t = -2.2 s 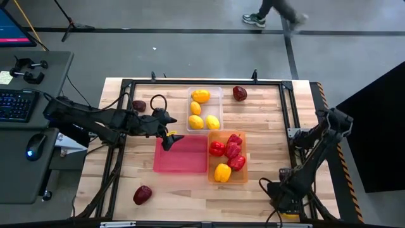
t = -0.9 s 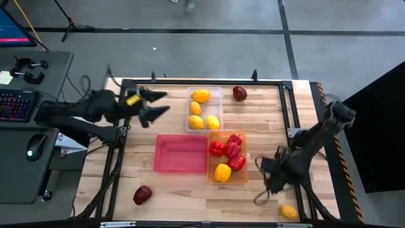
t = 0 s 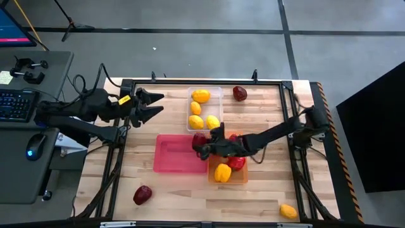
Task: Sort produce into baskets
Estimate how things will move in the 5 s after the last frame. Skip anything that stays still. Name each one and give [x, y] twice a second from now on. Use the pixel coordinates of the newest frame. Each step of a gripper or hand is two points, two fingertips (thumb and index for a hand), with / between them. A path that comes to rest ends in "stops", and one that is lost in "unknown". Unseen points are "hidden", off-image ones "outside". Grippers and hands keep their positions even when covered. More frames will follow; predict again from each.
dark red apple: [199, 141] [192, 149] [160, 162] [169, 164] stops
dark red apple: hidden hidden hidden hidden hidden hidden hidden hidden hidden [169, 143] [178, 154]
robot's left gripper: [164, 95]/[163, 106] [164, 96]/[163, 107] [164, 99]/[165, 110] [142, 105]/[156, 112] [132, 103]/[141, 115] [134, 98]/[139, 112] [136, 101]/[139, 114] [149, 104]/[156, 109] [165, 120]/[170, 125] [170, 141]/[174, 144] [175, 140]/[178, 146]
robot's right gripper: [193, 145]/[199, 141] [185, 154]/[191, 147] [184, 153]/[189, 140] [205, 132]/[213, 119] [206, 139]/[215, 127] [206, 146]/[214, 137] [206, 151]/[214, 141] [206, 152]/[214, 142] [211, 162]/[219, 150] stops

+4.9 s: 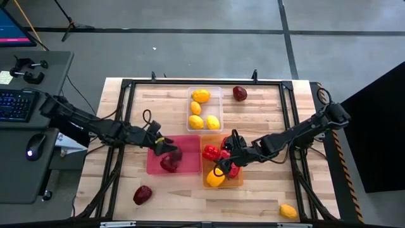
dark red apple: [169, 164] [161, 165] stops
dark red apple: [175, 153] [189, 155] stops
dark red apple: [142, 195] [142, 195] [142, 195] [142, 195] hidden hidden [163, 151] [168, 144] [169, 148] [177, 148] [177, 148]
robot's left gripper: [173, 142]/[177, 148] [174, 128]/[173, 132] [156, 162]/[162, 176] [135, 185]/[145, 198] [139, 189]/[149, 202] [143, 187]/[150, 196] [164, 141]/[172, 152] [167, 137]/[173, 149] [164, 143]/[171, 155] [165, 131]/[171, 147] [162, 101]/[173, 110]
robot's right gripper: [213, 160]/[221, 149] [212, 160]/[221, 149] [212, 155]/[221, 143] [215, 152]/[223, 140] [217, 152]/[225, 140] [219, 152]/[228, 139] [221, 153]/[230, 141] [236, 152]/[247, 142] [239, 140]/[251, 135] [236, 126]/[249, 127] [238, 97]/[252, 100]

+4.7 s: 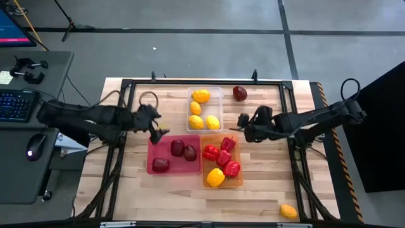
dark red apple: [190, 153] [189, 153] [189, 153] [189, 153] [189, 153] [189, 153] [189, 153] [189, 153] [191, 164] [189, 164] [187, 163]
dark red apple: [240, 94] [240, 94] [240, 94] [239, 89] [235, 87] [208, 119] [191, 142] [187, 141] [192, 147] stops
robot's left gripper: [161, 117]/[169, 130] [165, 98]/[176, 103] [164, 98]/[177, 99] [167, 94]/[179, 95] [163, 78]/[171, 84] [169, 103]/[171, 113] [167, 106]/[167, 114] [165, 98]/[164, 105] [168, 100]/[169, 106] [170, 104]/[170, 111] [170, 105]/[170, 111]
robot's right gripper: [239, 118]/[252, 122] [236, 88]/[249, 90] [236, 90]/[248, 89] [233, 94]/[245, 92] [231, 84]/[239, 83] [200, 120]/[206, 117] [183, 147]/[188, 143] [183, 145]/[188, 138] [182, 145]/[188, 136] [196, 139]/[201, 128] [242, 184]/[247, 170]

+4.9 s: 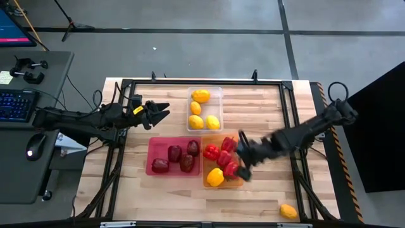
yellow lemon: [289, 212] [289, 212] [289, 212] [272, 197] [242, 164] [228, 141] [214, 118] [205, 111] stops
robot's left gripper: [170, 105]/[170, 111] [170, 105]/[170, 111] [170, 105]/[170, 111] [170, 105]/[170, 111] [169, 103]/[170, 108] [171, 108]/[172, 115] [170, 108]/[174, 115] [162, 105]/[162, 119] [156, 111]/[152, 124] [159, 117]/[156, 128] [161, 122]/[160, 133]
robot's right gripper: [232, 172]/[237, 158] [276, 210]/[283, 195] [284, 221]/[292, 205] [287, 213]/[289, 206] [226, 149]/[231, 140] [210, 106]/[216, 100] [211, 97]/[219, 92] [211, 92]/[224, 84] [229, 98]/[241, 89] [238, 126]/[247, 116] [256, 130]/[256, 119]

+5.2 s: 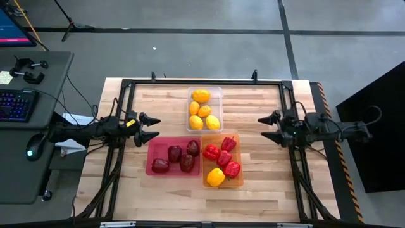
human hand: outside outside outside outside outside outside outside outside outside [6, 163]/[22, 150] [16, 149]/[29, 135]
robot's right gripper: [261, 133]/[258, 121] [262, 142]/[255, 128] [256, 143]/[252, 130] stops

